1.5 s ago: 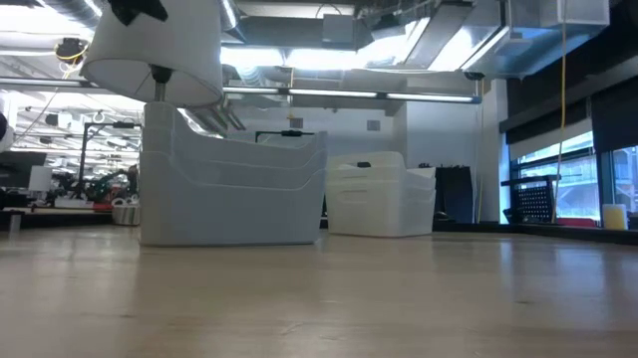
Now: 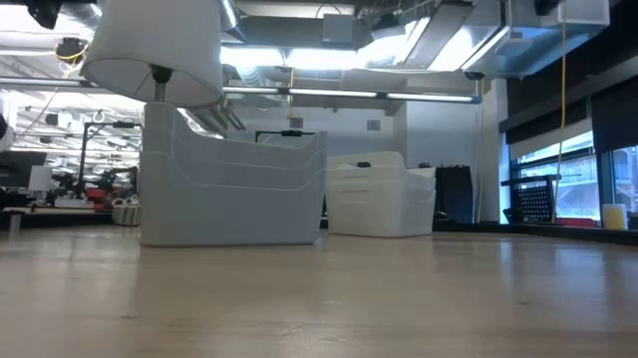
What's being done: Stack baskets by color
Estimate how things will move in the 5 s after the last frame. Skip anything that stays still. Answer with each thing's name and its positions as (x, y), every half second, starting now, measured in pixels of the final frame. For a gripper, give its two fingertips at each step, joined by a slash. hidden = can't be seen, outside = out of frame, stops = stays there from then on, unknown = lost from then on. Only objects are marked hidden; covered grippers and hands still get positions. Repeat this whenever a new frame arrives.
robot's left gripper: outside outside (150, 17)/(150, 17) (176, 67)/(176, 67) (178, 101)/(178, 101) (178, 108)/(178, 108) stops
robot's right gripper: outside outside outside (520, 41)/(520, 41) (512, 78)/(512, 78) stops

